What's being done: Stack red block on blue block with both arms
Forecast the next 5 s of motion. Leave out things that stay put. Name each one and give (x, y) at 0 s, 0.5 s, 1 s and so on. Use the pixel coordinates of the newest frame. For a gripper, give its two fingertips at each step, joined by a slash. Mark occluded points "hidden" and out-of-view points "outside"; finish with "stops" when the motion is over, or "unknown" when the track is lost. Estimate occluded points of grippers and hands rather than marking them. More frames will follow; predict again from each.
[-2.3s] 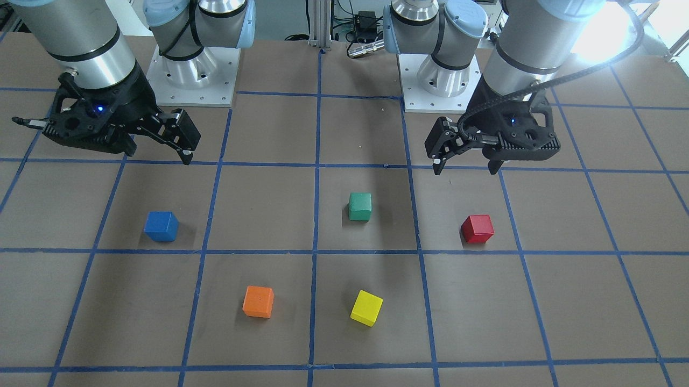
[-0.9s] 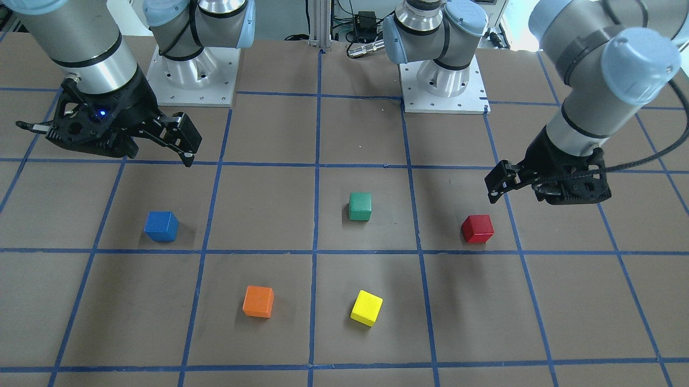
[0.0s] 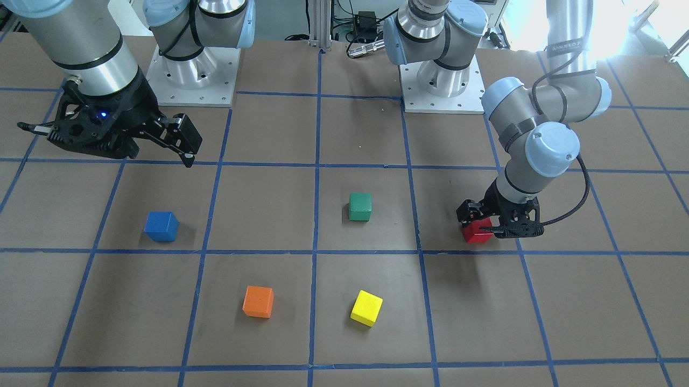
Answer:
red block: (477, 229) (472, 231) (462, 233) (409, 233) (355, 233) (320, 234) (311, 236) (302, 238) stops
robot's left gripper: (499, 223)/(465, 225) (490, 225)/(469, 226) (471, 228)/(448, 227) (403, 227)/(379, 225) (350, 224)/(327, 222) (325, 230)/(302, 227) (311, 237)/(289, 234) (314, 233)/(283, 230) (342, 224)/(299, 222) (445, 203)/(393, 204) (507, 176)/(453, 177)
robot's right gripper: (190, 162)/(139, 154) (189, 162)/(139, 155) (188, 162)/(136, 155) (187, 162)/(136, 154) (187, 162)/(136, 154) (186, 162)/(135, 154) (186, 162)/(135, 154) (186, 162)/(135, 154) (189, 162)/(139, 154) (237, 177)/(191, 170) (295, 209)/(255, 201)

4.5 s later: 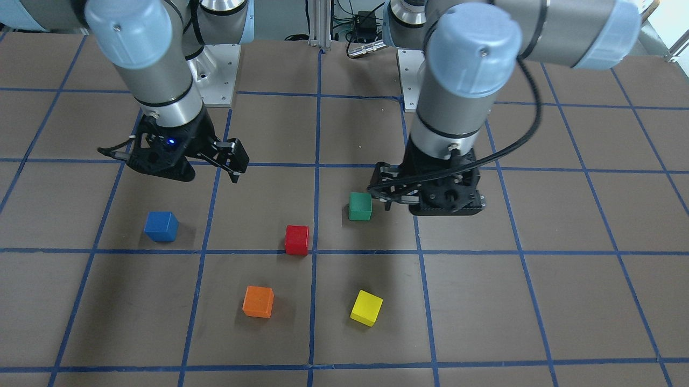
red block: (297, 240) (297, 240) (297, 240) (297, 240) (297, 240) (297, 240) (297, 240) (279, 235) (255, 229) (211, 222) (182, 219)
robot's left gripper: (440, 205)/(388, 206) (507, 176)/(453, 178) (499, 178)/(447, 182) (483, 178)/(433, 182) stops
robot's right gripper: (233, 175)/(188, 168) (293, 208)/(253, 200) (312, 222)/(275, 214) (313, 222)/(276, 213) (311, 221)/(275, 211) (315, 232)/(279, 224) (315, 233)/(280, 228) (304, 234)/(283, 230) (272, 222)/(248, 218) (220, 213)/(195, 209) (188, 216)/(163, 213)

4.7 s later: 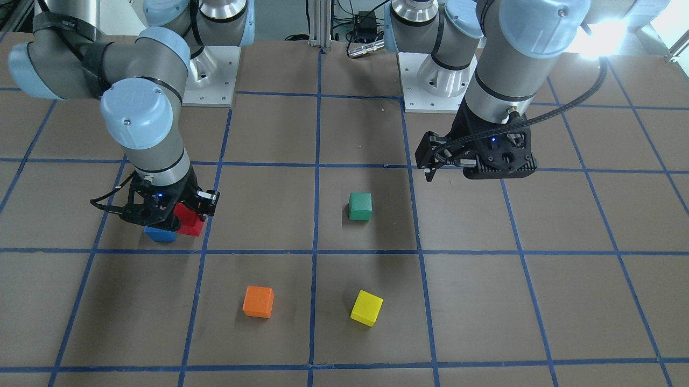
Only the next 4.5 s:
red block: (188, 219) (176, 219) (165, 219) (153, 219) stops
robot's right gripper: (202, 214)/(177, 210) (178, 216)/(152, 213) (165, 214)/(140, 211) (165, 216)/(140, 213) (168, 213)/(143, 210) (174, 211)/(132, 207) (156, 203)/(108, 198) (177, 173)/(124, 168) (204, 161)/(152, 155) (187, 166)/(133, 159)

